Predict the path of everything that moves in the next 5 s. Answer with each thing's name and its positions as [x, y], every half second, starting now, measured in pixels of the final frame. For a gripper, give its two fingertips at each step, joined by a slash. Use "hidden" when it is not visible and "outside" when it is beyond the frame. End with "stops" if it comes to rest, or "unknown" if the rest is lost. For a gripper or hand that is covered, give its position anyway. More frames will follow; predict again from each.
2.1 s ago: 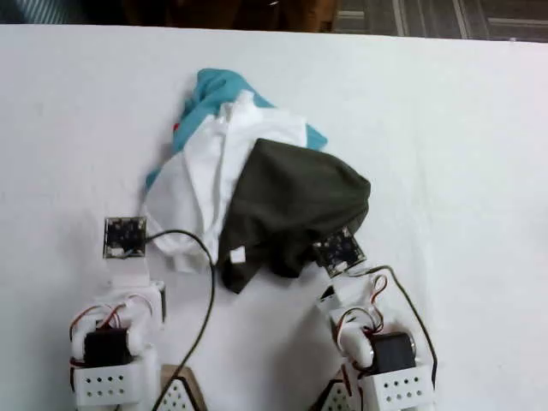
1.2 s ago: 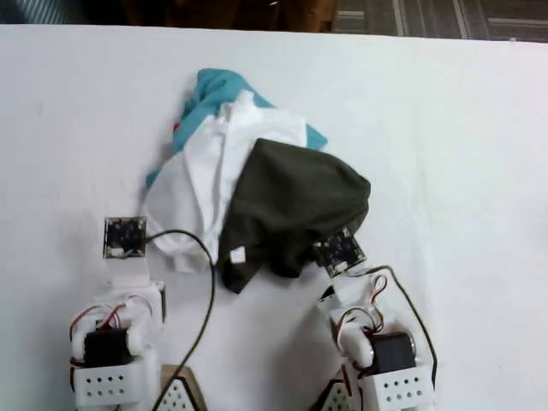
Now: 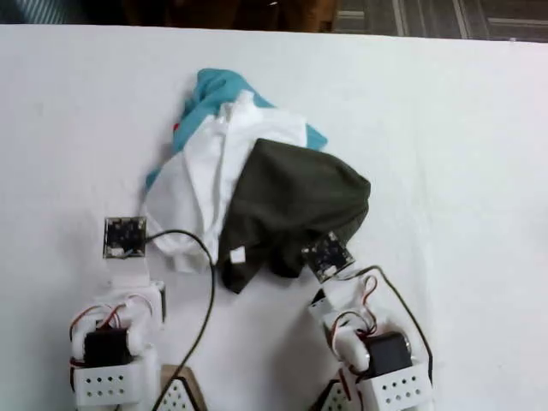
white cloth: [218, 180] [218, 180] [218, 180] [218, 180] [218, 180] [218, 180] [216, 179] [209, 178] [203, 177] [93, 185] [14, 196]
dark olive cloth: [289, 208] [289, 208] [289, 208] [289, 208] [289, 208] [289, 208] [286, 208] [278, 207] [270, 206] [247, 208] [230, 210]
teal cloth: [223, 141] [223, 141] [223, 141] [223, 141] [223, 141] [223, 141] [221, 142] [218, 145] [215, 147] [200, 149] [190, 150]
left gripper: [140, 274]/[128, 274] [144, 268]/[133, 265] [148, 262]/[138, 257] [154, 254]/[143, 247] [164, 241]/[148, 233] [195, 208]/[169, 195] [213, 184]/[183, 168] [203, 181]/[182, 170] [193, 178]/[181, 172] outside outside
right gripper: [327, 283]/[337, 278] [344, 277]/[357, 271] [361, 271]/[377, 263] [382, 264]/[405, 254] [424, 254]/[462, 241] [430, 228]/[471, 217] [429, 209]/[469, 201] [429, 209]/[469, 201] [429, 209]/[469, 201] [412, 207]/[452, 197] [399, 205]/[438, 193]

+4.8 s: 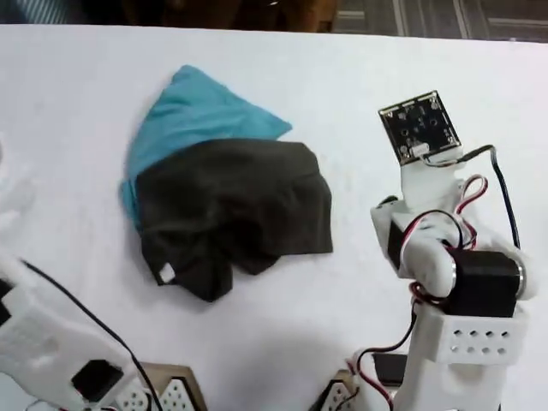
white cloth: [12, 190] [16, 204] [21, 218] stops
dark olive cloth: [230, 210] [230, 210] [230, 210] [231, 212] [231, 215] [231, 217] hidden hidden hidden hidden [7, 258]
teal cloth: [190, 150] [190, 150] [190, 150] [190, 150] [190, 150] [190, 150] [190, 150] [190, 150] [191, 151] [192, 153] [171, 157]
red cloth: hidden hidden hidden hidden hidden [224, 180] [224, 180] [224, 180] [223, 181] [221, 182] [194, 187]
left gripper: outside outside [25, 201]/[0, 218] [85, 203]/[66, 211] [146, 205]/[132, 204] [182, 205]/[171, 199] outside outside outside outside [160, 190]/[150, 187]

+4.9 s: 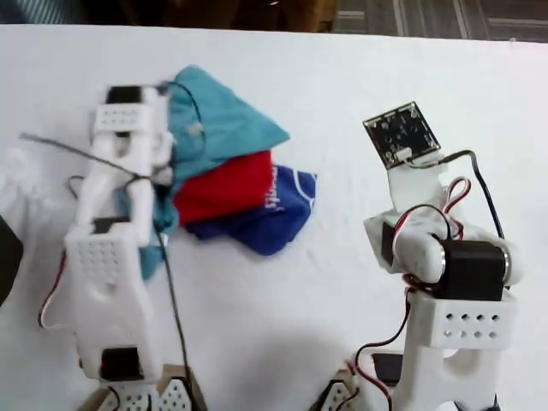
teal cloth: [190, 151] [94, 182] [17, 208] [16, 211] stops
red cloth: [214, 181] [112, 213] [30, 240] [30, 241] stops
blue printed shirt: [243, 193] [243, 193] [243, 193] [243, 193] [243, 193] [243, 192] [243, 191] [243, 190] [292, 145] [308, 144] [303, 168]
left gripper: [160, 190]/[150, 187] outside outside outside [63, 174]/[17, 184] [79, 192]/[34, 199] [100, 216]/[55, 218] [121, 239]/[75, 237] [122, 239]/[76, 237] [125, 239]/[79, 236] [129, 238]/[83, 235]
right gripper: [390, 212]/[430, 199] [390, 212]/[430, 199] [390, 211]/[429, 198] [386, 209]/[425, 196] [383, 207]/[420, 194] [350, 198]/[380, 187] [310, 188]/[331, 179] [271, 177]/[282, 171] [319, 125]/[330, 120] [334, 120]/[356, 113] [330, 144]/[365, 134]

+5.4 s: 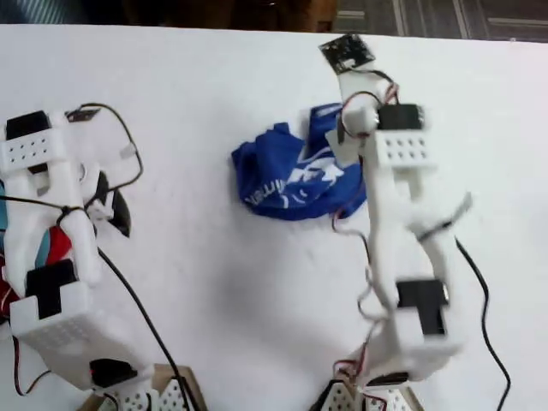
blue printed shirt: [303, 168] [303, 170] [303, 171] [320, 205] [340, 252] [348, 261] [349, 263] [317, 258] [276, 251] [235, 245] [228, 257]
left gripper: [129, 238]/[83, 235] [130, 242]/[84, 238] [131, 245]/[86, 240] [138, 246]/[93, 241] [177, 219]/[135, 209] [254, 213]/[220, 194] [302, 226]/[284, 213] [248, 229]/[235, 219] [172, 229]/[161, 221] [96, 229]/[86, 223] [109, 261]/[92, 249]
right gripper: [337, 163]/[369, 154] [330, 172]/[354, 165] [323, 182]/[339, 176] [349, 226]/[361, 220] [383, 275]/[400, 266] [431, 287]/[454, 279] [455, 291]/[481, 286] [452, 282]/[479, 276] [445, 271]/[473, 263] [438, 259]/[467, 249] [437, 259]/[467, 249]

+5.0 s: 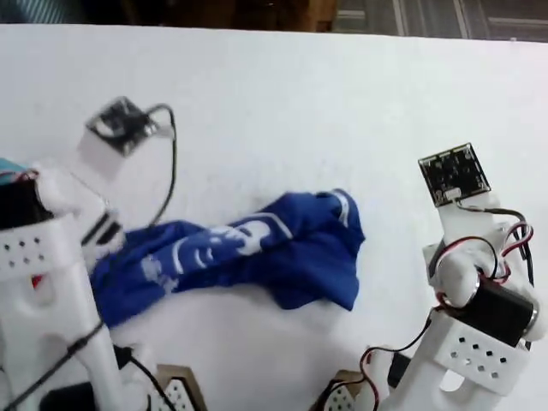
blue printed shirt: [228, 257] [228, 259] [228, 259] [228, 259] [228, 259] [228, 260] [218, 257] [206, 252] [197, 249] [194, 252] [191, 260]
left gripper: [109, 261]/[92, 249] [139, 239]/[98, 231] [138, 240]/[98, 237] [138, 242]/[101, 243] [145, 235]/[117, 239] [133, 234]/[120, 236] [113, 225]/[104, 227] [93, 214]/[84, 216] [77, 205]/[68, 207] stops
right gripper: [437, 259]/[467, 249] [437, 259]/[467, 249] [437, 259]/[467, 249] [437, 259]/[467, 249] [437, 259]/[467, 249] [437, 259]/[467, 249] [392, 244]/[421, 234] [334, 225]/[363, 215] [292, 216]/[317, 206] [308, 251]/[322, 244] [319, 296]/[330, 289]

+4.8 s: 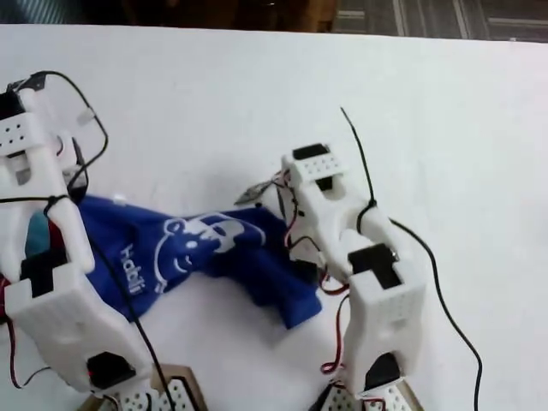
blue printed shirt: [190, 257] [193, 265] [195, 265] [197, 265] [197, 262] [193, 266] [185, 280] stops
right gripper: [310, 281]/[321, 274] [332, 318]/[344, 312] [337, 310]/[355, 303] [297, 225]/[323, 217] [283, 232]/[302, 223] [289, 253]/[301, 246] [302, 335]/[312, 326] [300, 331]/[316, 319] [297, 281]/[321, 267] [272, 298]/[294, 280] [262, 322]/[280, 303]

